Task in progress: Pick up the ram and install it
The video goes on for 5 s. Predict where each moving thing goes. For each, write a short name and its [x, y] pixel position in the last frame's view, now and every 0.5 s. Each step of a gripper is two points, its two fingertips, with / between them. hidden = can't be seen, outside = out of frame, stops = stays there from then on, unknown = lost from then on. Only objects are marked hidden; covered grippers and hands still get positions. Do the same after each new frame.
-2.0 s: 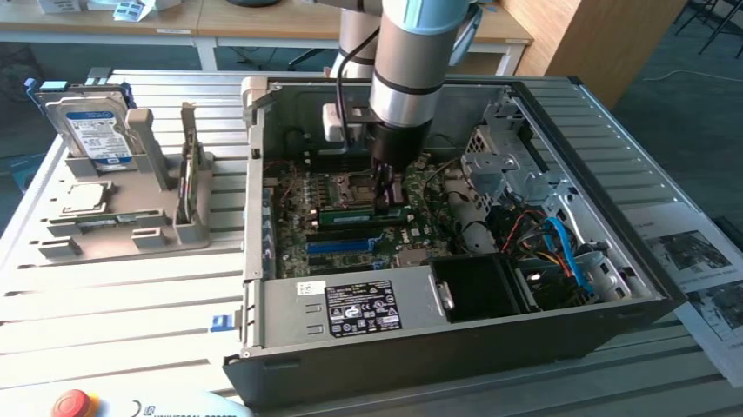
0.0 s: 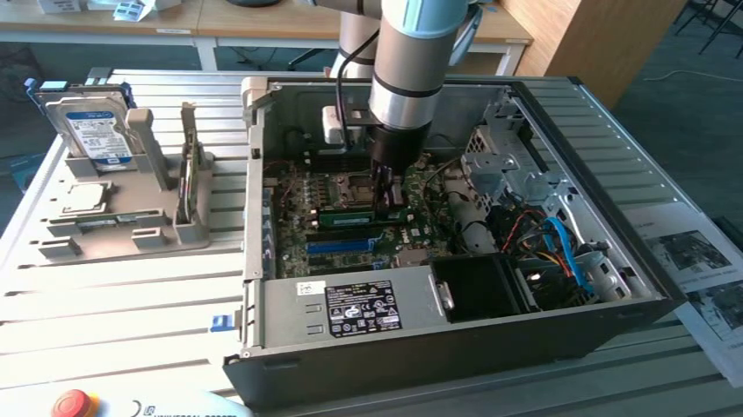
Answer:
gripper: [377, 213]/[378, 220] [377, 213]/[378, 220] [377, 213]/[378, 220] [377, 209]/[379, 216] [379, 202]/[380, 209] [381, 190]/[383, 197] [385, 168]/[387, 176] stops

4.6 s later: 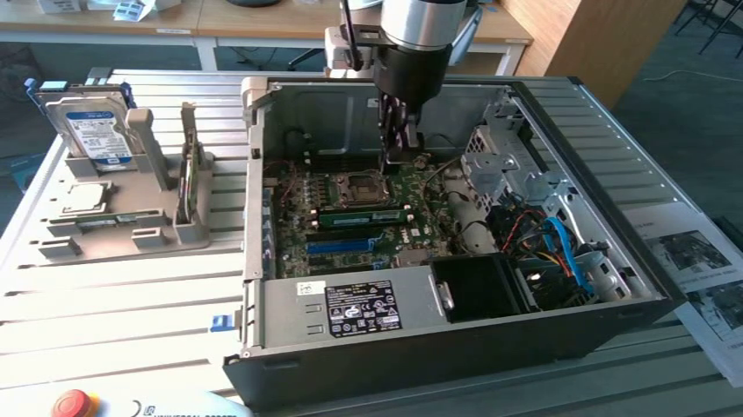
gripper: [386, 168]/[387, 176] [387, 172]/[387, 172] [387, 172]/[387, 172] [387, 172]/[387, 172] [387, 172]/[387, 172] [393, 171]/[393, 172] [405, 171]/[405, 172] [415, 172]/[415, 172] [415, 172]/[415, 172] [414, 176]/[414, 176] [412, 180]/[412, 181]

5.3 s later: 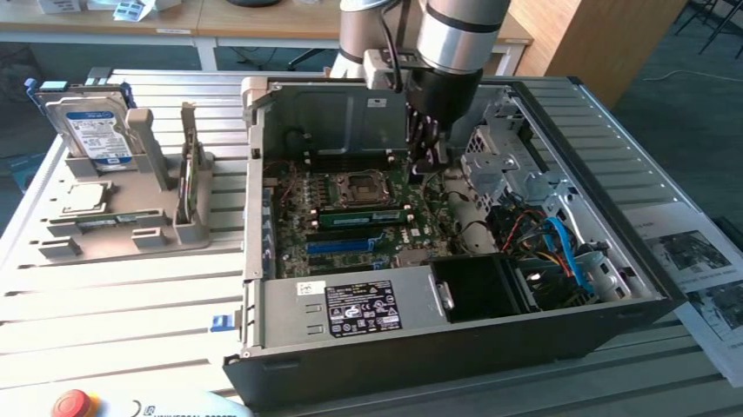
gripper: [412, 183]/[412, 183] [410, 188]/[410, 188] [409, 192]/[409, 192] [408, 197]/[408, 197] [408, 198]/[408, 199] [411, 198]/[411, 198] [411, 200]/[411, 200] stops

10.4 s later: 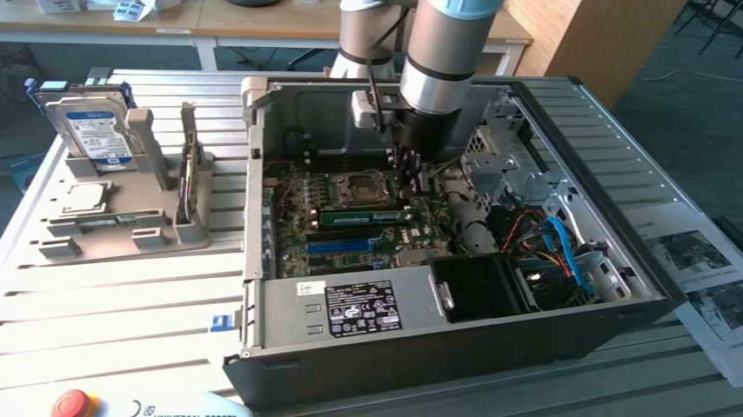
gripper: [399, 205]/[399, 206] [384, 206]/[384, 206] [369, 207]/[369, 207] [354, 208]/[354, 208] [347, 208]/[347, 208] stops

